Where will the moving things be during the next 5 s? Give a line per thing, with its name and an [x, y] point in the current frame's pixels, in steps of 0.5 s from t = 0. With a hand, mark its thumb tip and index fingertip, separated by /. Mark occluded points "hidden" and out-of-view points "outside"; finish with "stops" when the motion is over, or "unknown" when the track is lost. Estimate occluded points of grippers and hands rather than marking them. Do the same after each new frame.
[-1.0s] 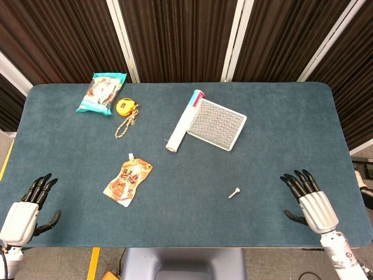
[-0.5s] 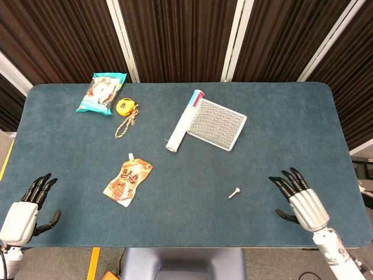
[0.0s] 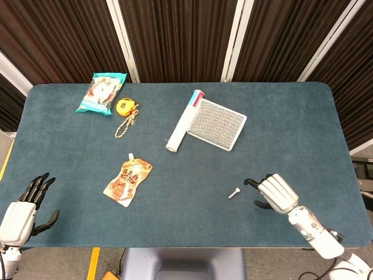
right robot hand: [255, 202]/[245, 183] [244, 200]/[236, 187] [238, 199]/[231, 190] [234, 199]/[228, 191] [231, 198]/[225, 192] [231, 198]/[227, 194] [232, 199]/[229, 194] [234, 199]/[234, 194] stops

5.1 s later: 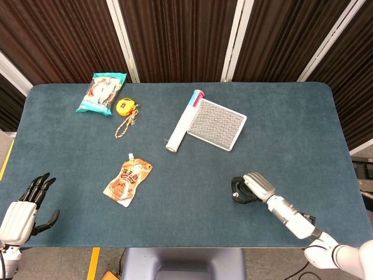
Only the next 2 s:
right robot hand: [233, 197]/[234, 192] [233, 198]/[231, 191] [236, 196]/[231, 185] [247, 196]/[240, 175] [288, 198]/[290, 165]

